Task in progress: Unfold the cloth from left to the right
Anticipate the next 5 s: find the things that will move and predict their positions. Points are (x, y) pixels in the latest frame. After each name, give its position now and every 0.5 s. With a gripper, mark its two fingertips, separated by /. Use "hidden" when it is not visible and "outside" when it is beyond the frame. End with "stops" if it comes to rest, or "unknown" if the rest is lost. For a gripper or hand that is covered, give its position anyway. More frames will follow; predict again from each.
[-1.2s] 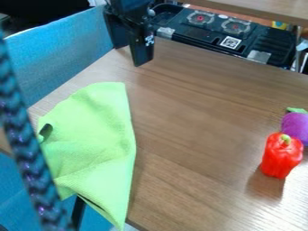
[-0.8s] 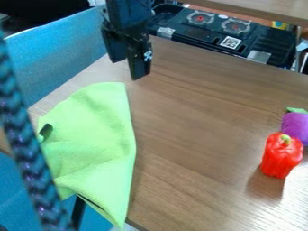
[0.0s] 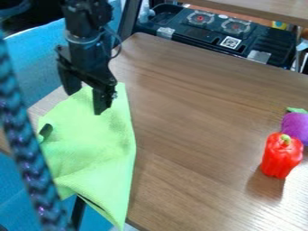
light green cloth: (91, 146) (91, 146) (91, 146) (91, 146) (92, 146) (94, 146) (101, 141) (108, 137) (114, 137) (117, 137) (137, 143)
black robot gripper: (73, 93)/(100, 113) (59, 105)/(89, 122) (46, 117)/(77, 132) (35, 127)/(64, 140) (48, 129)/(62, 136) (71, 126)/(77, 128) (129, 106)/(135, 108) (180, 91)/(186, 93) (203, 97)/(209, 98) (206, 99)/(212, 99) (213, 100)/(220, 98)

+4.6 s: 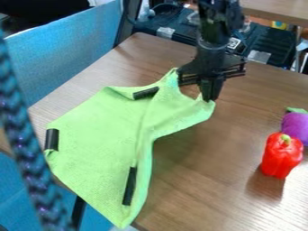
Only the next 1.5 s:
light green cloth: (117, 137) (138, 142) (144, 139) (157, 136)
black robot gripper: (206, 101)/(213, 100) (216, 99)/(222, 97) (228, 93)/(234, 92) (244, 88)/(250, 86)

